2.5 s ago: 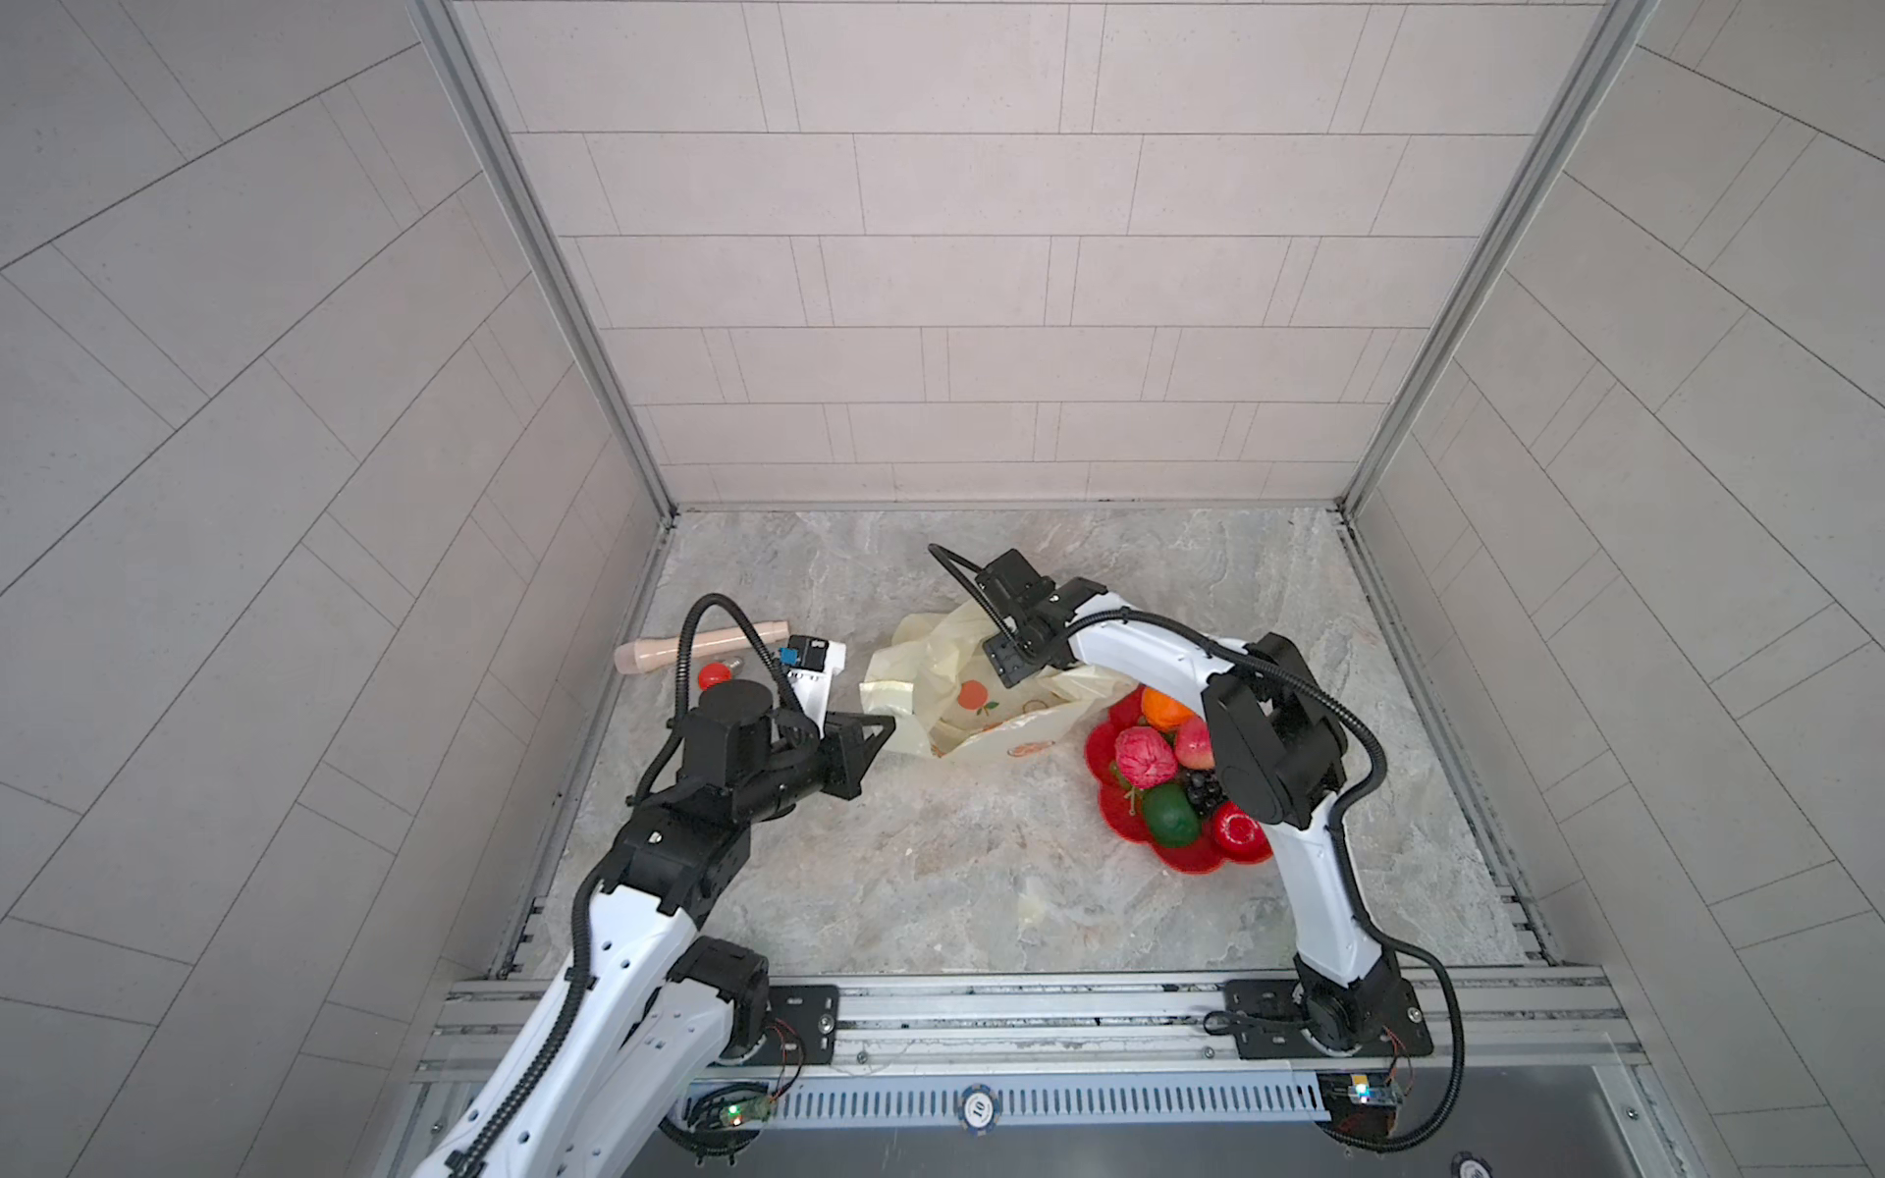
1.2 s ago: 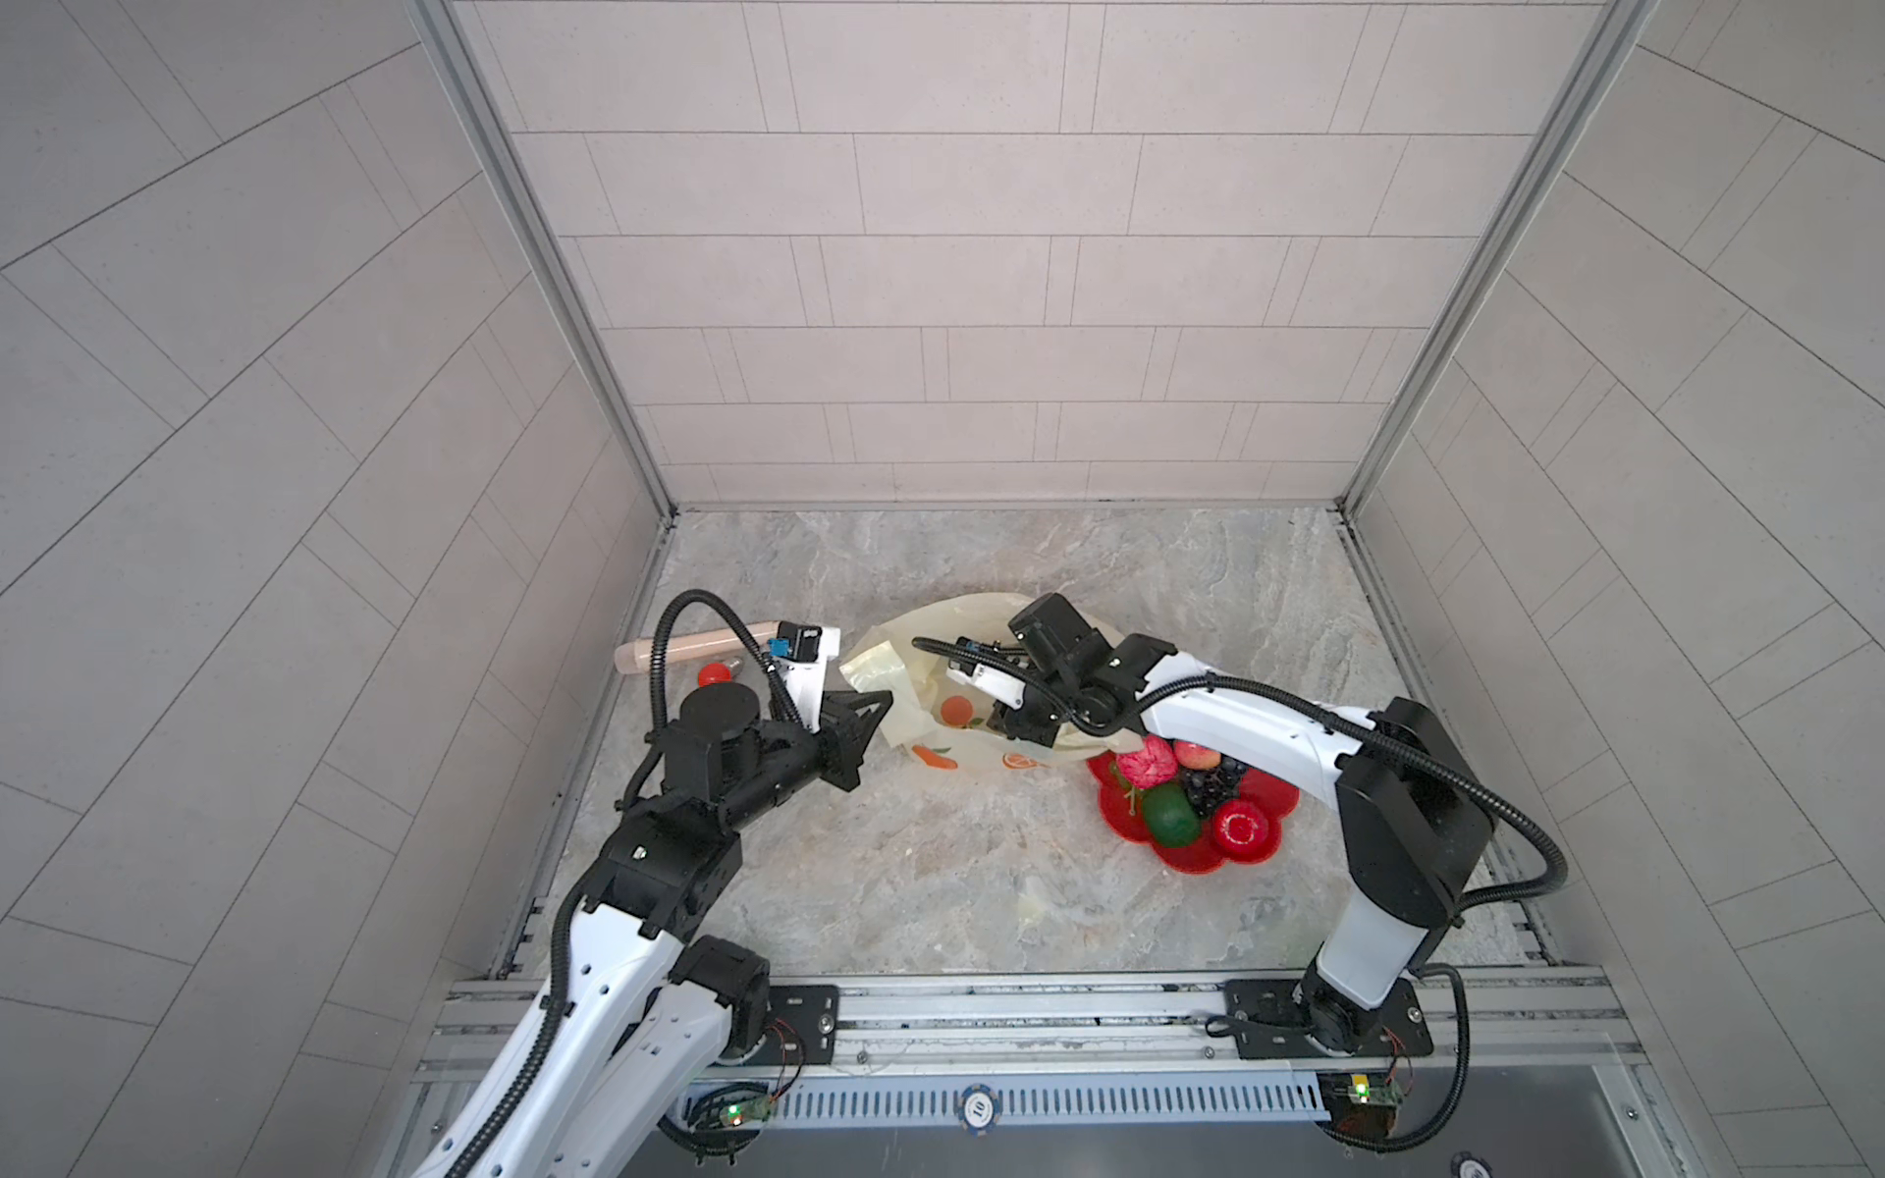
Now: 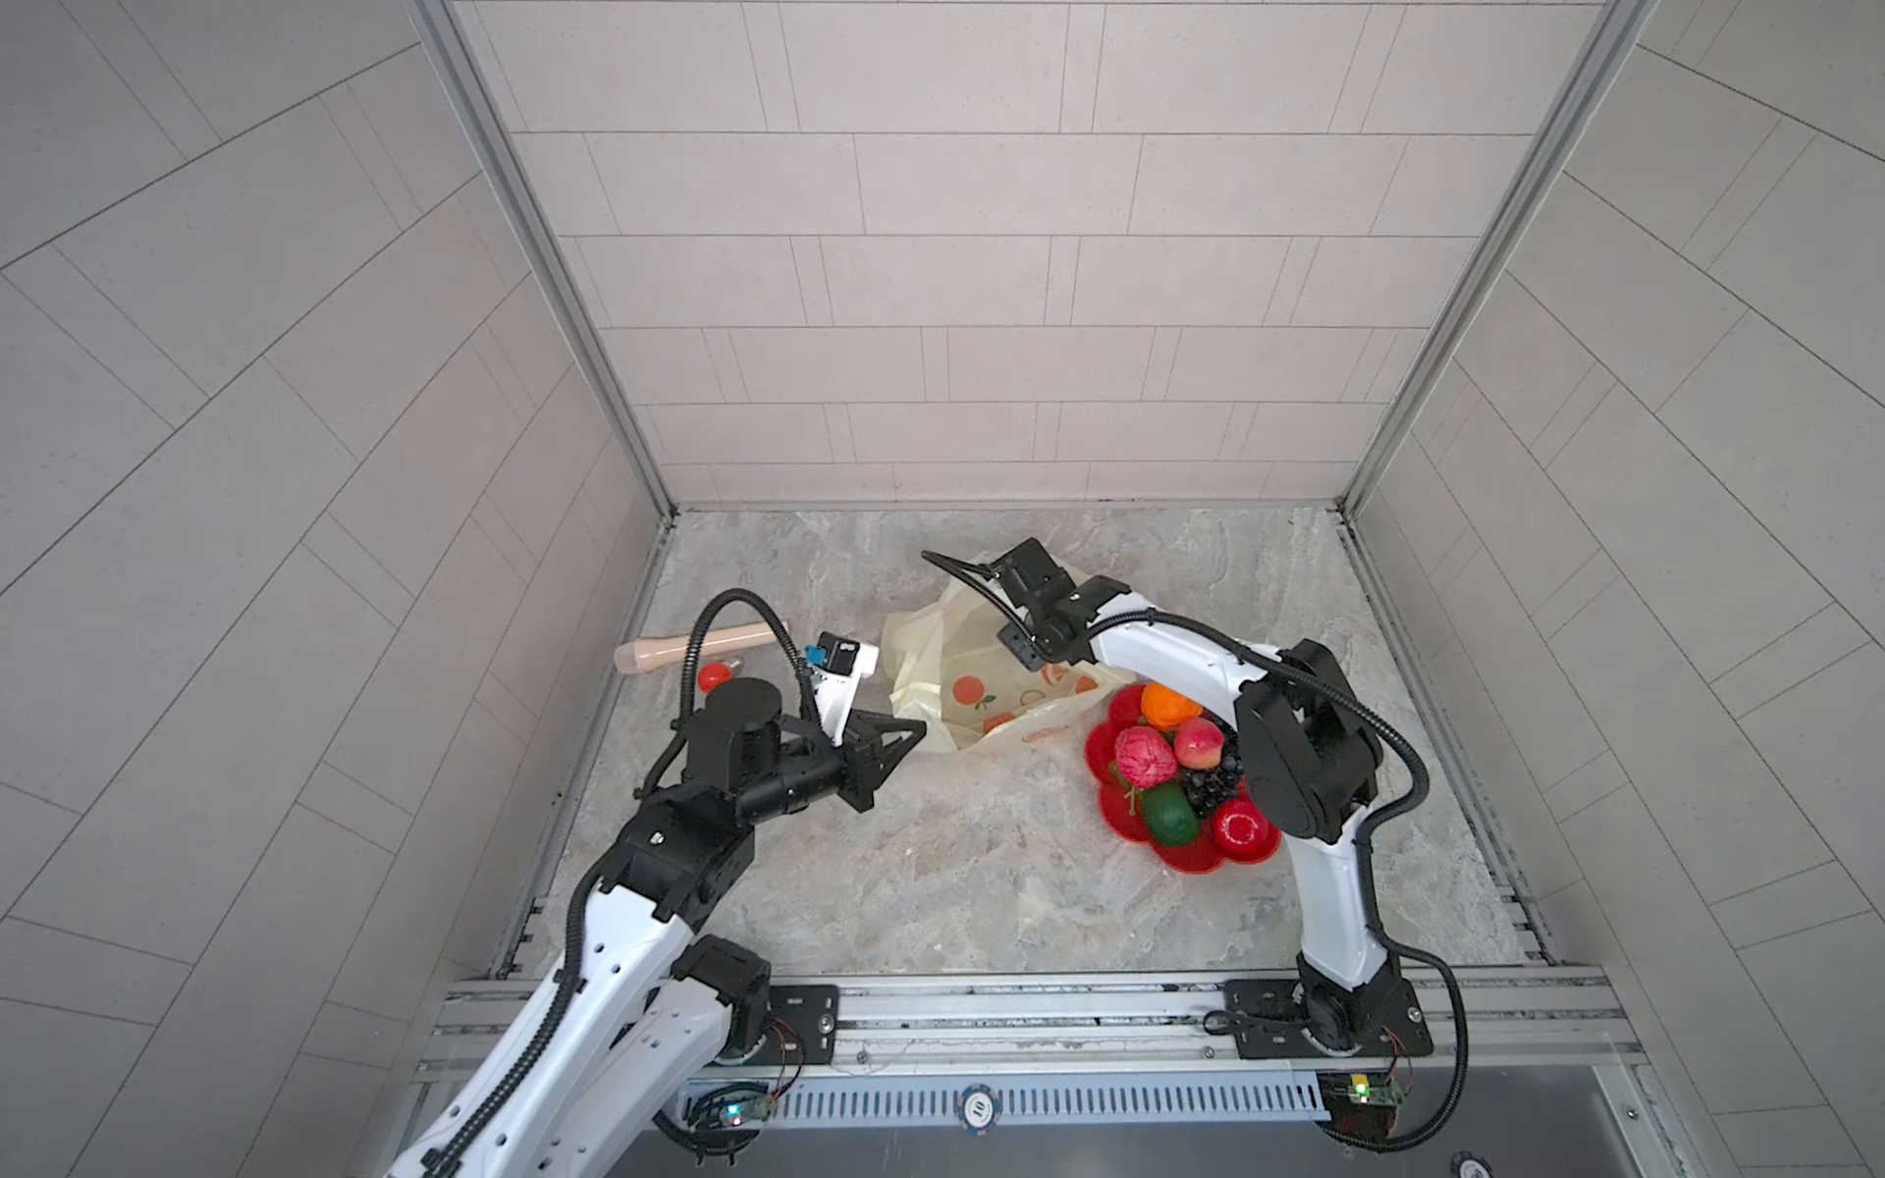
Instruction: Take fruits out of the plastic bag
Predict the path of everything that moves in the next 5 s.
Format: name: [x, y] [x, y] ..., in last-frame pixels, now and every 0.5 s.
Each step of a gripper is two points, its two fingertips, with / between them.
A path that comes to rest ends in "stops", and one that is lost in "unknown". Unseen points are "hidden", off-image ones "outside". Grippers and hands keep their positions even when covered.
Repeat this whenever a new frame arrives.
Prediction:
left gripper: [928, 724]/[925, 733] [958, 773]/[956, 782] [973, 778]/[970, 787] [962, 774]/[959, 783] [946, 770]/[943, 778] [952, 773]/[949, 782] [964, 778]/[961, 787] [959, 773]/[956, 782] [942, 760]/[939, 769] [947, 725]/[941, 740] [952, 691]/[942, 712]
right gripper: [1004, 642]/[1025, 666] [1017, 644]/[1033, 673] [1021, 612]/[1034, 641] [1014, 601]/[1024, 625] [1003, 598]/[1013, 615] [999, 602]/[1008, 617] [997, 607]/[1005, 622] [990, 612]/[999, 631] [981, 616]/[990, 642] [988, 612]/[996, 642] [996, 608]/[1002, 642]

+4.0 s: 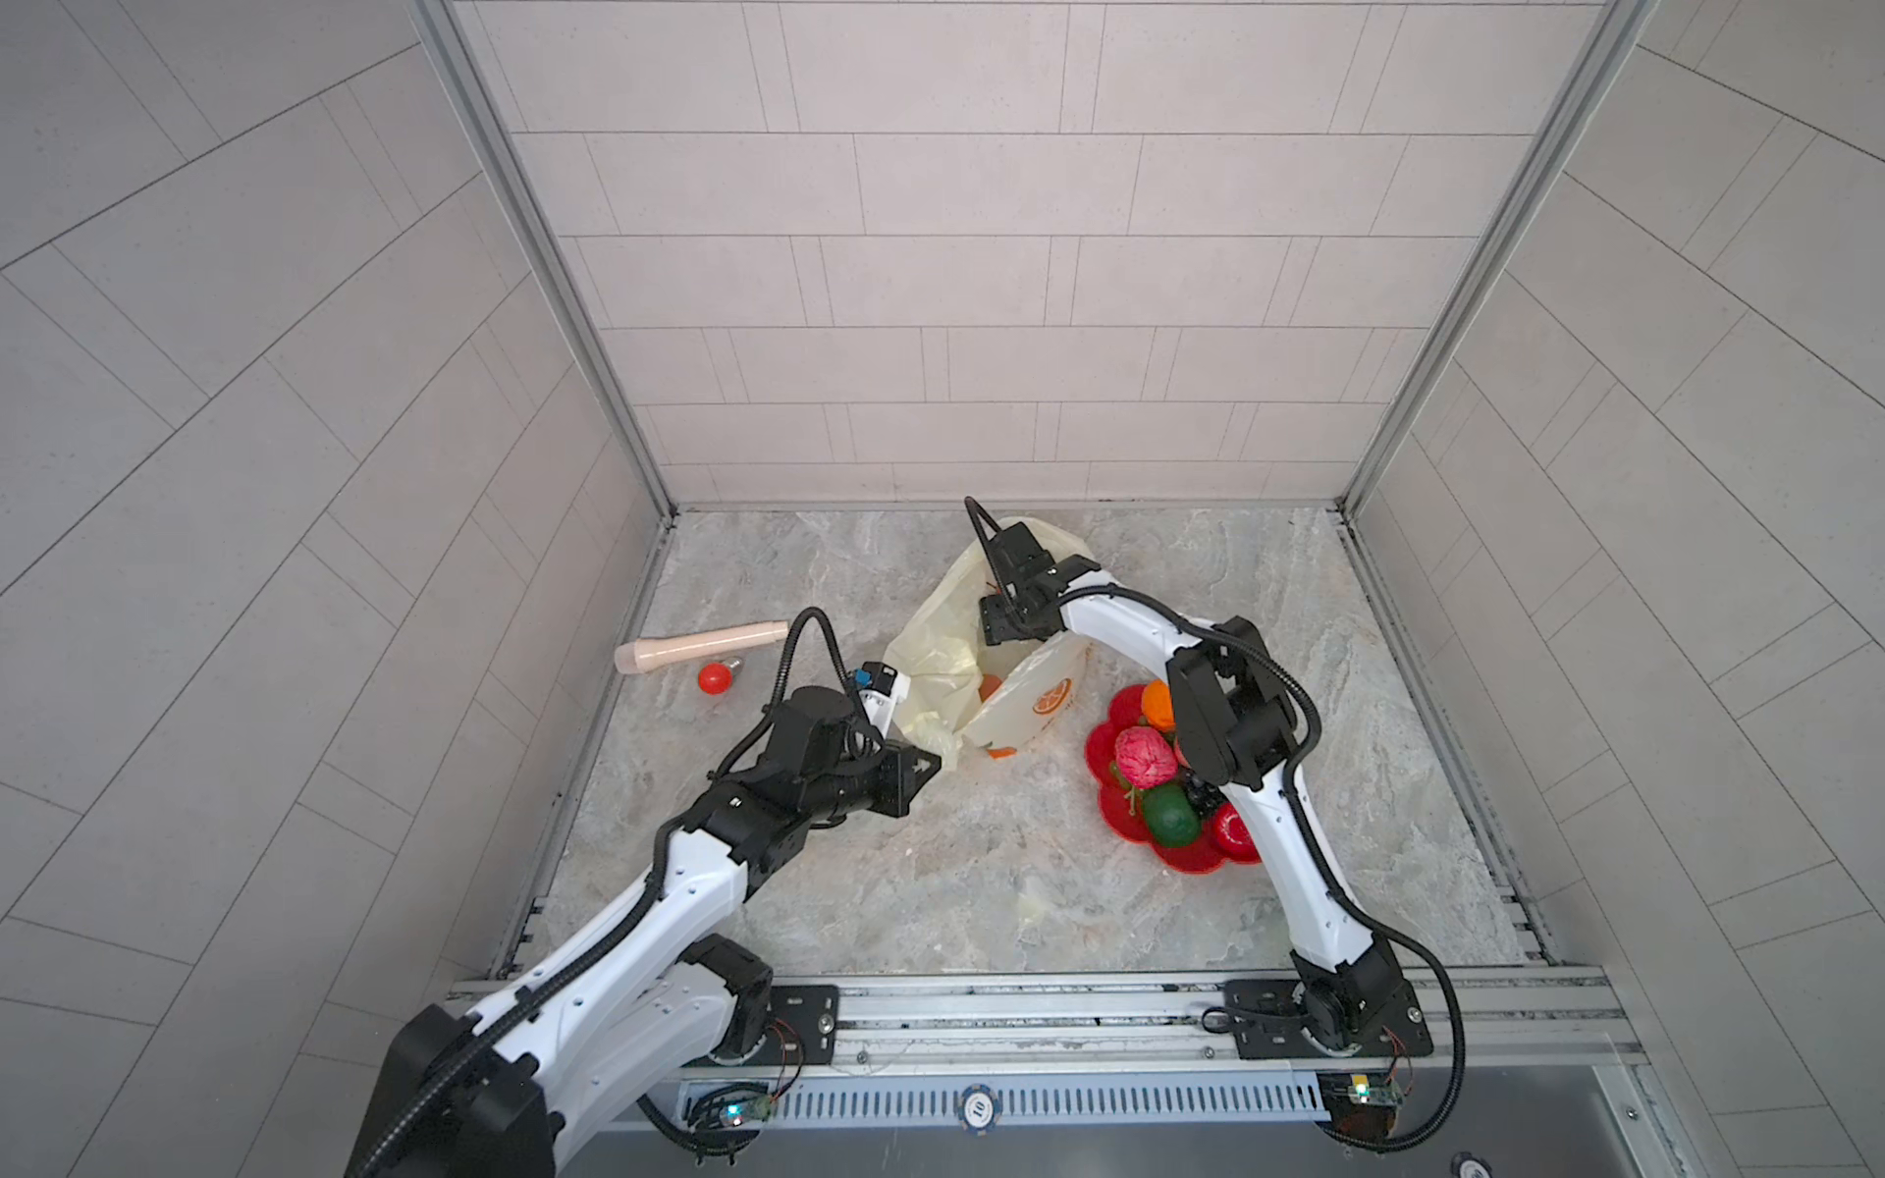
pale yellow plastic bag: [987, 645] [994, 643] [1001, 640] [995, 639] [995, 640] [997, 643] [1003, 648] [1008, 657] [1014, 667] stops
red-orange mango: hidden hidden [1019, 589] [1019, 589] hidden [1025, 592] [1025, 594] [1021, 598] [1016, 604] [1007, 613] [975, 639]
left gripper: [942, 760]/[939, 769] [947, 725]/[941, 740] [952, 691]/[942, 712] [971, 612]/[958, 640] [1007, 588]/[997, 611] [972, 555]/[960, 585] [974, 556]/[963, 584] [974, 565]/[964, 591] [977, 593]/[970, 615] [973, 642]/[968, 660] [961, 664]/[955, 680]

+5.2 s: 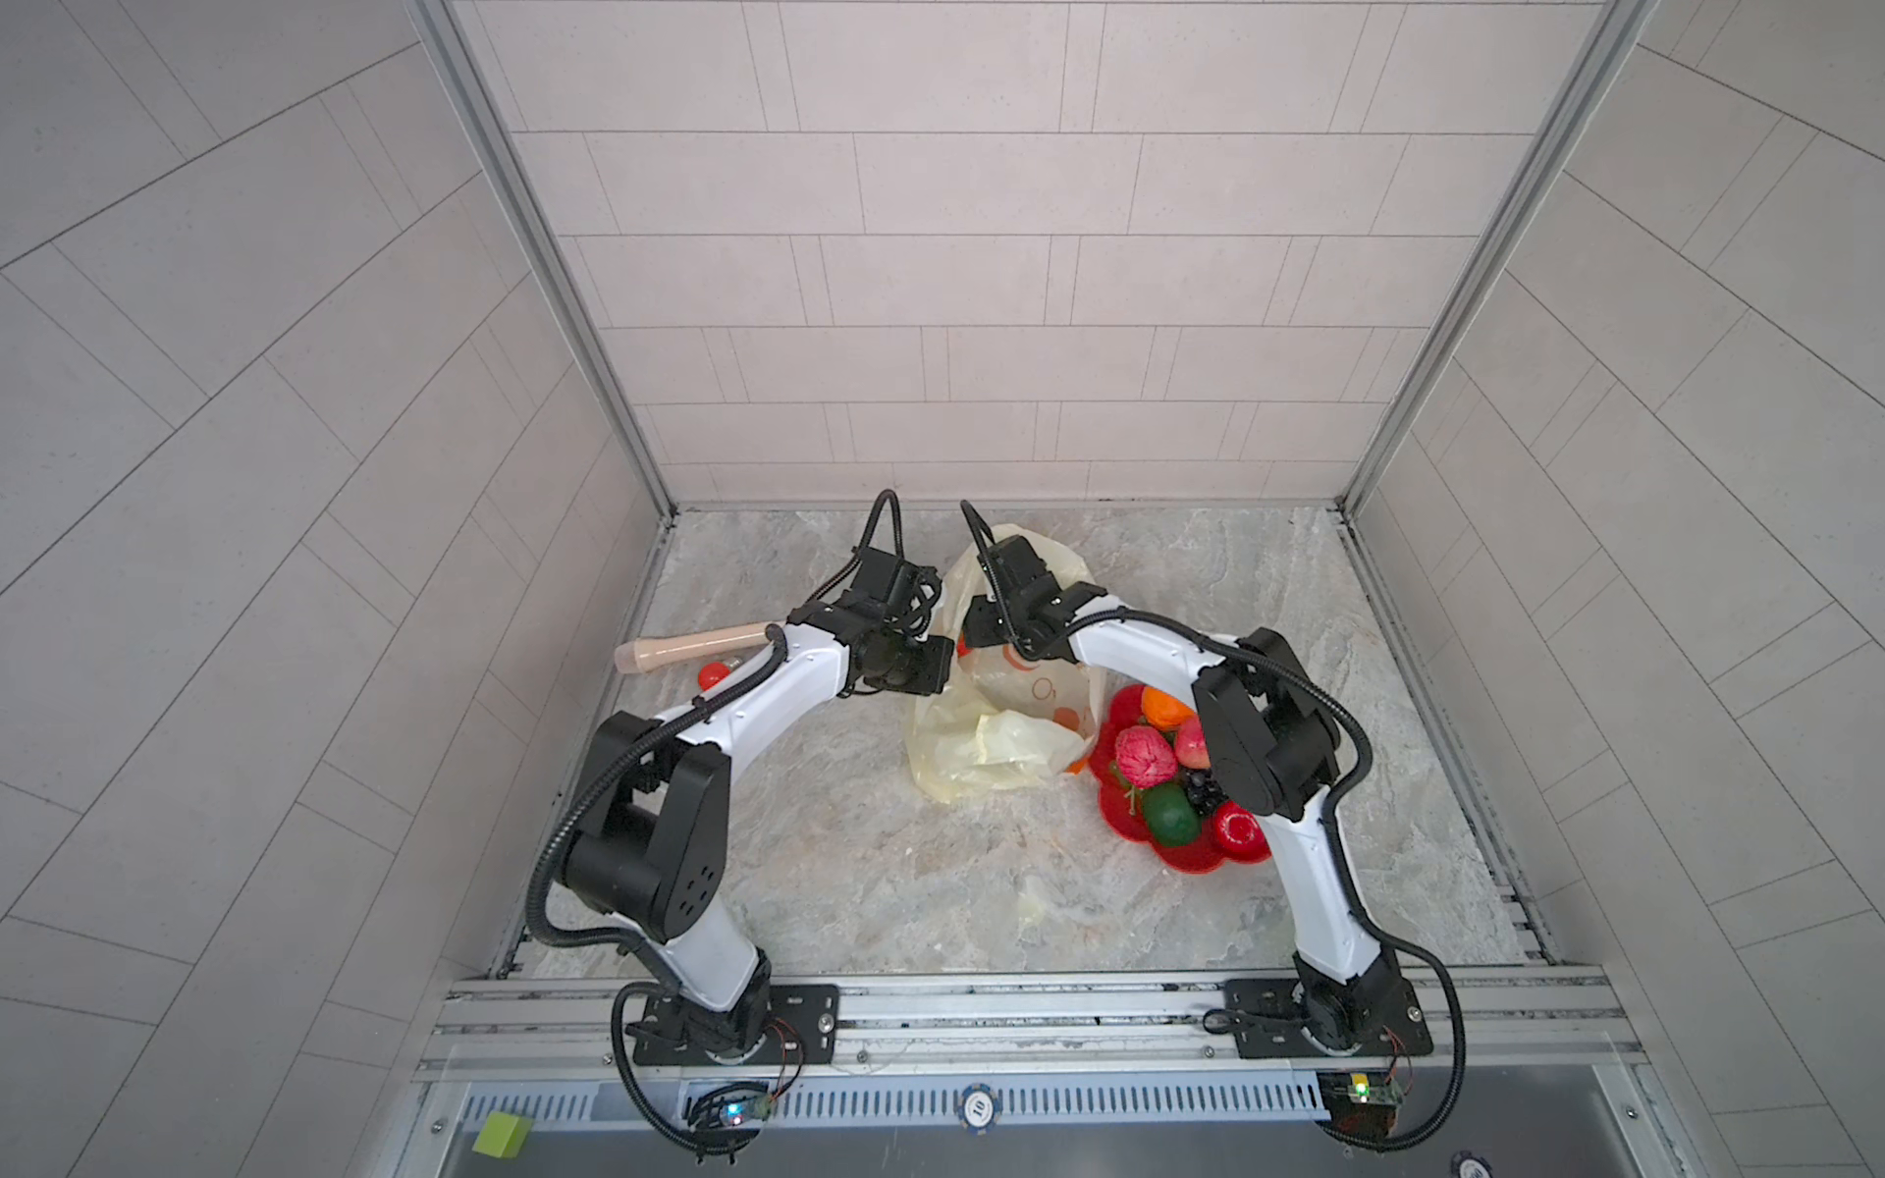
pale yellow plastic bag: [1004, 674] [998, 670] [995, 670] [997, 675] [994, 675] [975, 664] [958, 636] stops
red-orange mango: [975, 639] [969, 643] [964, 647] [968, 659] [978, 674] [983, 692] [986, 698] [996, 671] [1021, 646] [1058, 639] [1188, 678]
left gripper: [954, 663]/[948, 680] [944, 658]/[938, 678] [936, 660]/[930, 681] [927, 657]/[921, 678] [916, 650]/[910, 670] [911, 622]/[905, 640] [895, 604]/[889, 622] [895, 595]/[889, 615] [894, 579]/[888, 601] [887, 560]/[881, 586] [948, 572]/[935, 611]
right gripper: [966, 618]/[972, 648] [951, 618]/[961, 648] [938, 622]/[952, 651] [939, 628]/[952, 656] [951, 640]/[971, 671] [954, 662]/[991, 697] [950, 673]/[998, 708] [964, 640]/[1012, 683] [993, 608]/[1037, 658] [1031, 598]/[1075, 654] [1166, 632]/[1198, 696]

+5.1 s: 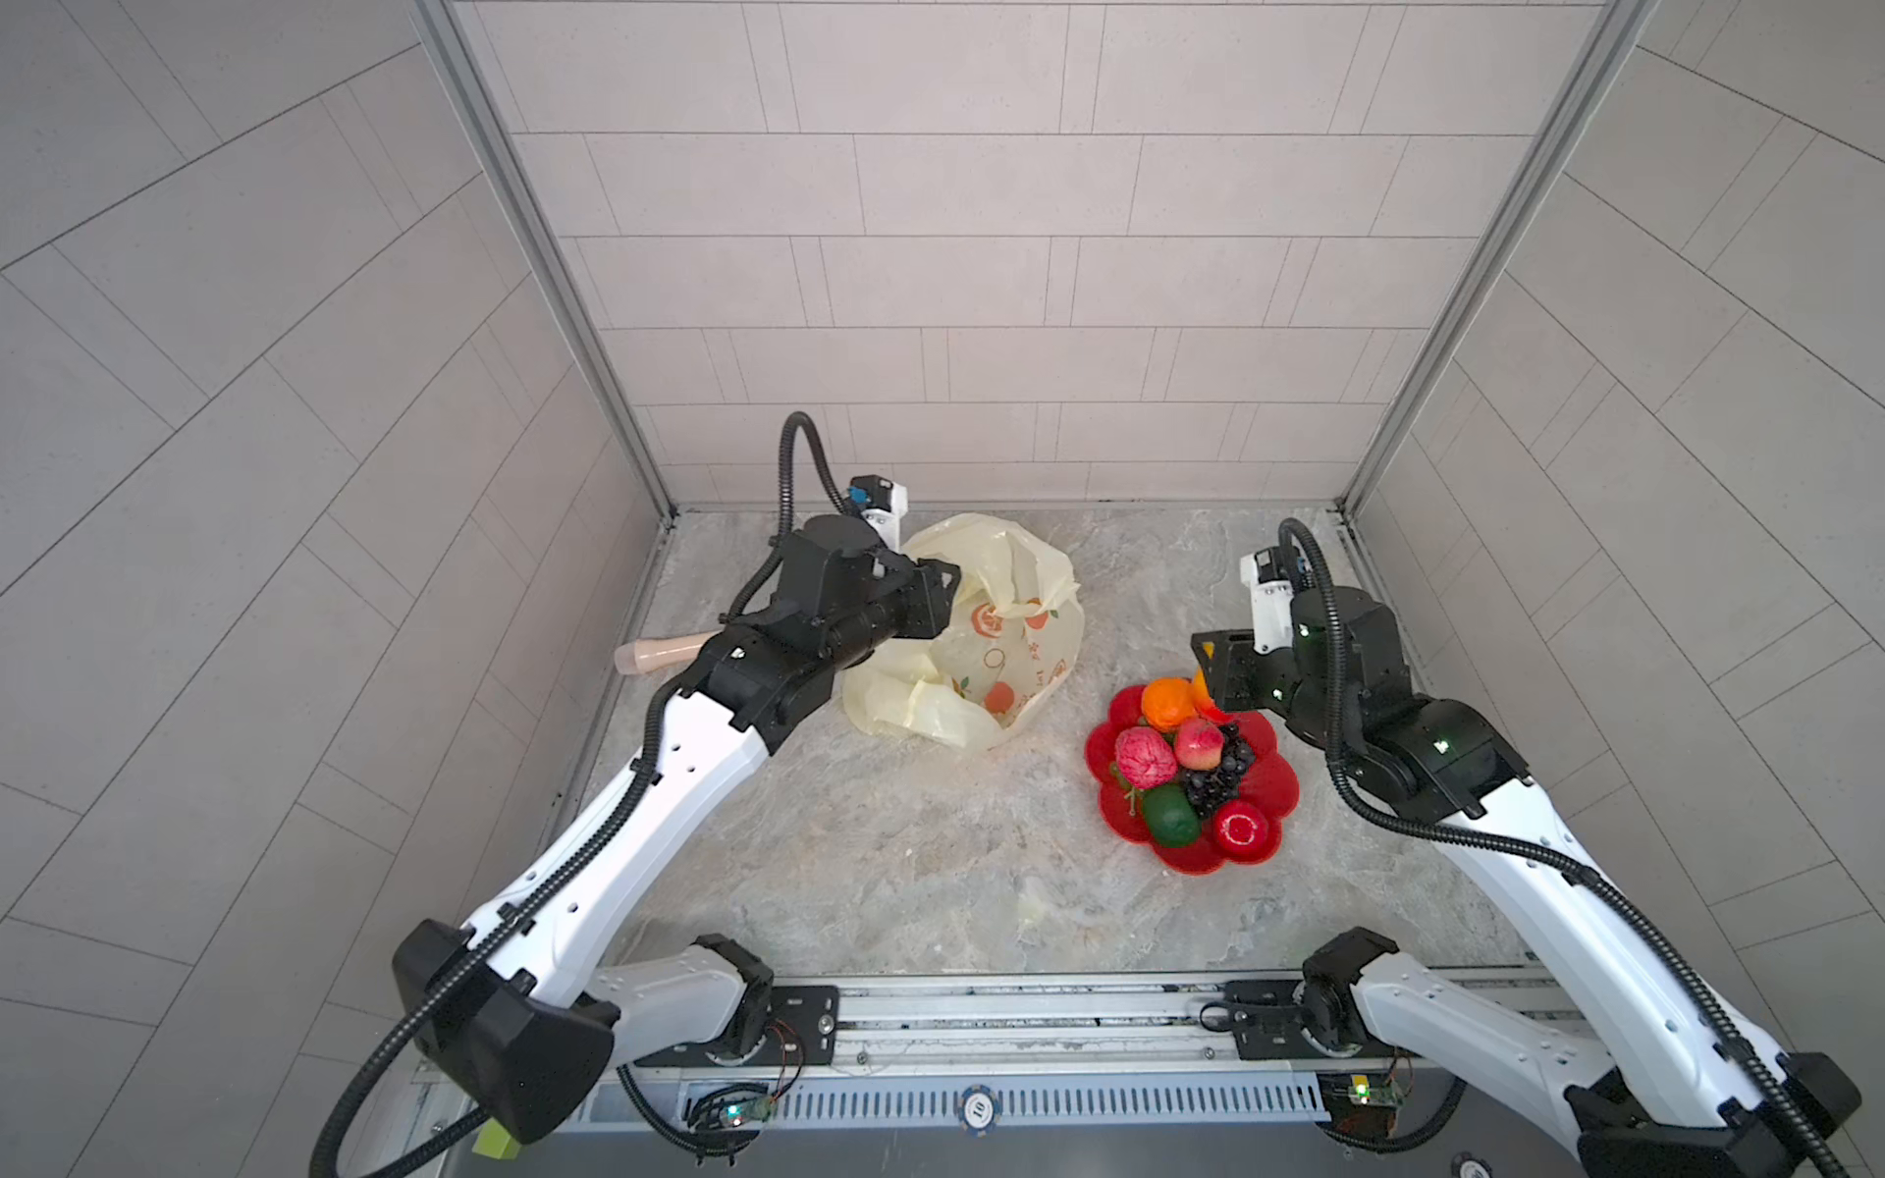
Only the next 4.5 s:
red-orange mango: [1214, 686] [1249, 751] [1255, 769] [1263, 780] [1266, 780] [1267, 780] [1267, 780] [1267, 780] hidden hidden
left gripper: [960, 574]/[946, 616] [1040, 607]/[1022, 648] [1031, 601]/[1013, 645] [1020, 601]/[1002, 648] [922, 577]/[917, 631] [799, 615]/[791, 650] [806, 638]/[799, 668] [810, 683]/[809, 720] [802, 667]/[810, 708] [818, 663]/[824, 707]
right gripper: [1193, 639]/[1222, 704] [1243, 710]/[1258, 757] [1243, 722]/[1260, 766] [1237, 727]/[1258, 768] [1256, 689]/[1265, 732] [1280, 609]/[1272, 651] [1244, 646]/[1245, 693] [1226, 686]/[1232, 733] [1222, 667]/[1228, 712] [1222, 666]/[1228, 710]

